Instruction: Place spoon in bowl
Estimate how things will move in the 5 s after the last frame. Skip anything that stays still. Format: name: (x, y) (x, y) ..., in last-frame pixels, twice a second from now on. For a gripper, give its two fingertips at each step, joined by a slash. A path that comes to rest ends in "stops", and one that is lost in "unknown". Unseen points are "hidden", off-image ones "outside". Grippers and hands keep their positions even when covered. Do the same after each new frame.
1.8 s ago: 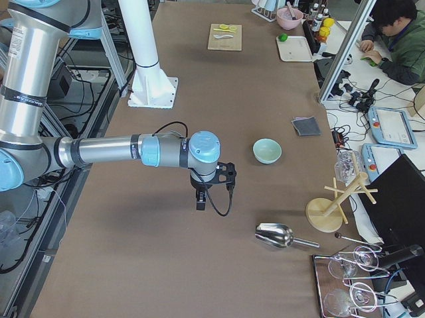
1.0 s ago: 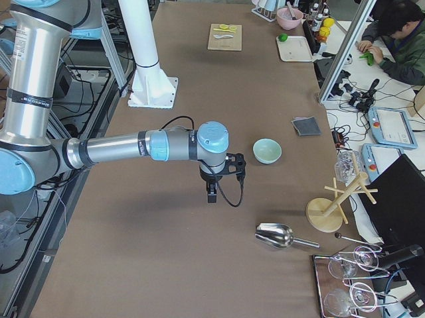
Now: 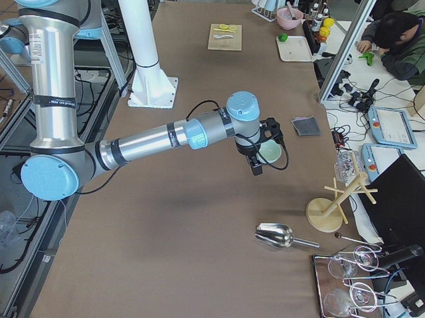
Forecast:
light green bowl: (267, 151) (267, 151) (267, 151) (267, 151) (266, 145) (253, 122) (237, 95) hidden hidden hidden hidden
robot's left gripper: outside outside outside outside/(258, 0) outside/(258, 0) outside/(258, 1) outside/(258, 4) (262, 2)/(258, 7) (251, 6)/(250, 10) (237, 20)/(239, 23) (231, 30)/(233, 34)
robot's right gripper: (247, 153)/(255, 173) (256, 147)/(260, 165) (263, 152)/(263, 168) (264, 156)/(262, 167) (263, 153)/(263, 153) (257, 120)/(257, 121) (232, 94)/(232, 95) (229, 89)/(227, 93) (252, 86)/(248, 98) (274, 115)/(275, 130) (273, 145)/(275, 165)

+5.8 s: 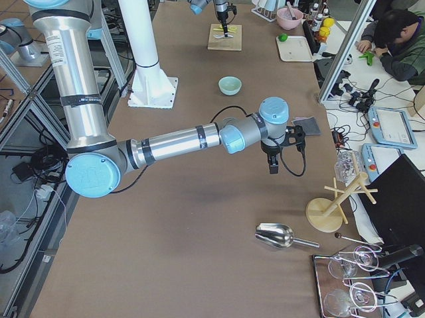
white spoon: (222, 36) (227, 38) (232, 41) (236, 54) (236, 70) (235, 76) (235, 82) stops
robot's left gripper: (229, 36)/(230, 39) (229, 38)/(230, 38) (234, 39)/(234, 40) (246, 50)/(247, 51) (243, 73)/(244, 74) (237, 80)/(239, 82) (245, 63)/(249, 69) (251, 23)/(250, 30) outside/(241, 5) outside/(238, 1) outside
robot's right gripper: (270, 151)/(273, 171) (270, 151)/(272, 171) (267, 156)/(269, 176) (256, 173)/(257, 194) (252, 180)/(253, 201) (251, 181)/(251, 203) (243, 188)/(243, 210) (233, 195)/(234, 217) (224, 196)/(225, 219) stops

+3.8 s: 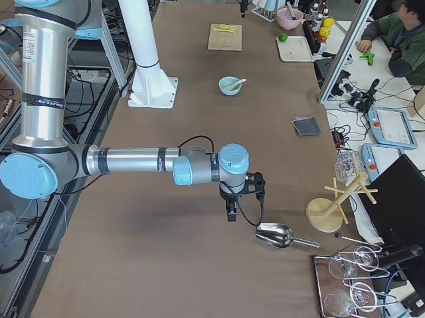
robot's left gripper: (248, 8)/(245, 14) outside/(239, 3) outside stops
robot's right gripper: (228, 194)/(229, 217) (221, 198)/(222, 222) (223, 197)/(225, 221) (224, 196)/(226, 219) (222, 197)/(224, 220) stops

